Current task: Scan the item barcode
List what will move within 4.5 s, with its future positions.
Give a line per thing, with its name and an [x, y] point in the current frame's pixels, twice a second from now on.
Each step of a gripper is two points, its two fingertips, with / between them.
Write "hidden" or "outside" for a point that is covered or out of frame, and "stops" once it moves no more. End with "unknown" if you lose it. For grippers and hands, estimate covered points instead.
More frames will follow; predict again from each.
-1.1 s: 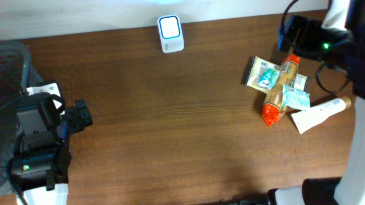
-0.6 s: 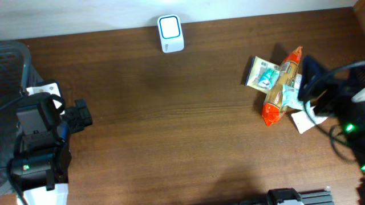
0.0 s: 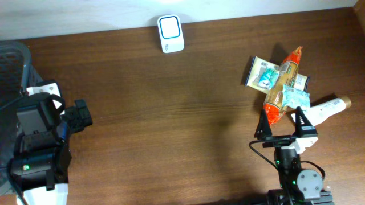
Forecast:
left gripper: [35, 108]/[67, 102] [35, 108]/[67, 102] [35, 108]/[67, 102] [42, 125]/[82, 115] [60, 139]/[98, 129] [65, 142]/[102, 134] stops
right gripper: [263, 109]/[299, 107] [252, 117]/[283, 114] stops

